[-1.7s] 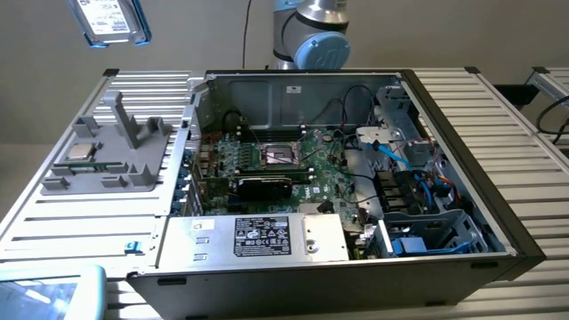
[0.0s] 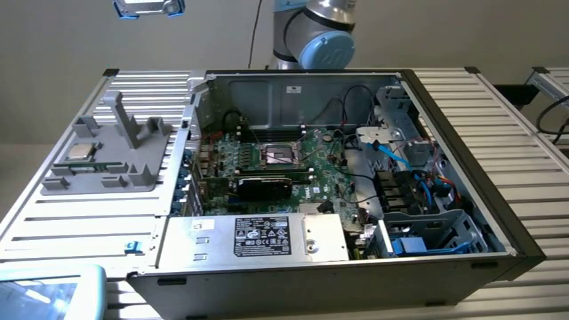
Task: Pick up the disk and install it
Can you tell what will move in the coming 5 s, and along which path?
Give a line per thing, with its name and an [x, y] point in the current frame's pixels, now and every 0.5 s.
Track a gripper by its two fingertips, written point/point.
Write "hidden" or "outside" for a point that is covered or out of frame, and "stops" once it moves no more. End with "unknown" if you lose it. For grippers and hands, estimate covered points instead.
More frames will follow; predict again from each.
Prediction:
hard disk in blue caddy: [148, 2] [157, 2] [166, 1] [175, 1] [183, 2] [190, 3] [198, 4] [208, 5] [218, 7] [229, 8] [239, 9]

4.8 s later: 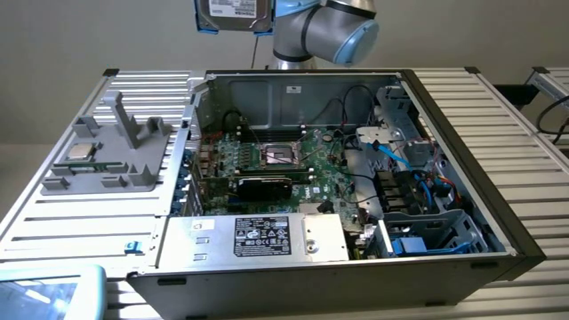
hard disk in blue caddy: [235, 9] [245, 10] [256, 11] [267, 13] [279, 15] [292, 16] [306, 18] [320, 20] [334, 22] [351, 24] [368, 27]

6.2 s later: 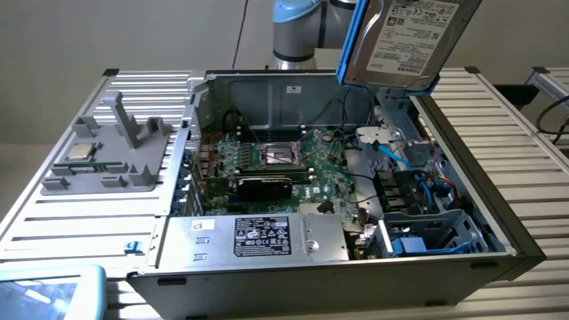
hard disk in blue caddy: [409, 32] [430, 34] [454, 37] [473, 40] [490, 44] [502, 48] [513, 52] [524, 57] [529, 59] stops
gripper: outside outside outside/[452, 4] outside/[476, 9] [481, 2]/[499, 15] [500, 9]/[520, 23] [514, 15]/[536, 30] [525, 20]/[549, 35] [530, 25]/[555, 39] stops

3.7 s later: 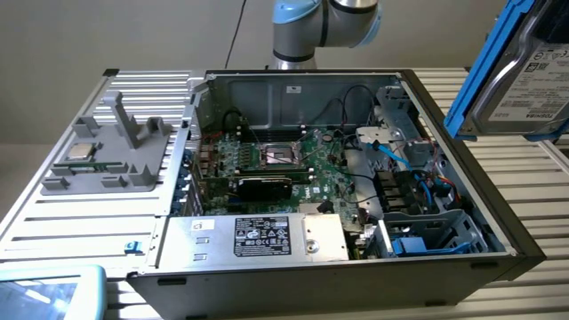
hard disk in blue caddy: [529, 59] [529, 60] [529, 61] [528, 61] [528, 62] [526, 64] [524, 65] [521, 70] [518, 79] [514, 89] [511, 99]
gripper: [528, 22]/[553, 37] [529, 27]/[554, 41] [527, 28]/[553, 42] [527, 28]/[553, 42] [527, 28]/[553, 42] [525, 29]/[550, 44] [520, 31]/[544, 46] [519, 37]/[543, 52] [516, 50]/[539, 67] [509, 62]/[532, 80] [504, 75]/[526, 94]

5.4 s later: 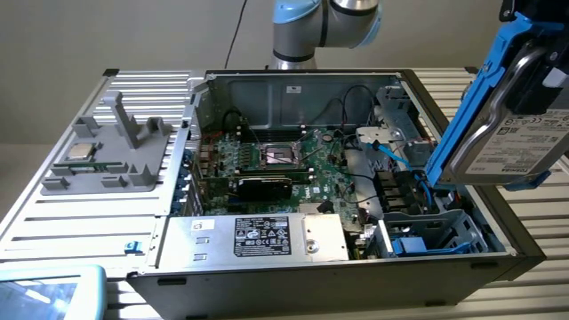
hard disk in blue caddy: [509, 108] [507, 119] [503, 130] [498, 140] [495, 141] [492, 145] [487, 148] [482, 154] [476, 161] [471, 166] [468, 169]
gripper: [503, 86]/[523, 106] [501, 100]/[521, 121] [498, 113]/[517, 134] [490, 122]/[508, 143] [486, 125]/[502, 146] [484, 125]/[501, 147] [479, 129]/[494, 151] [473, 136]/[488, 158] [466, 143]/[479, 165] [459, 149]/[471, 171] [455, 152]/[466, 174]

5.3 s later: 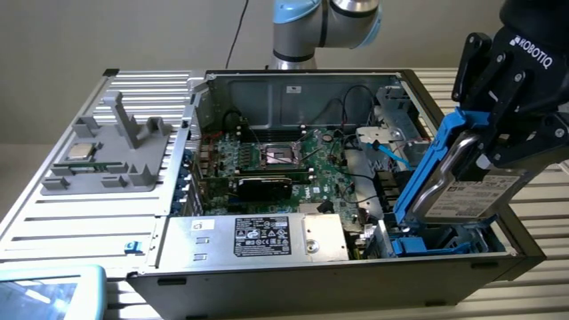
hard disk in blue caddy: [467, 170] [466, 170] [465, 171] [462, 174] [460, 176] [458, 177] [457, 178] [454, 180] [453, 181] stops
gripper: [454, 153]/[466, 175] [454, 153]/[466, 175] [452, 154]/[465, 176] [450, 157]/[463, 179] [447, 159]/[459, 181] [445, 158]/[457, 180] [445, 160]/[456, 182] [442, 163]/[453, 184] [441, 164]/[452, 186] [439, 166]/[450, 188] [438, 167]/[448, 188]

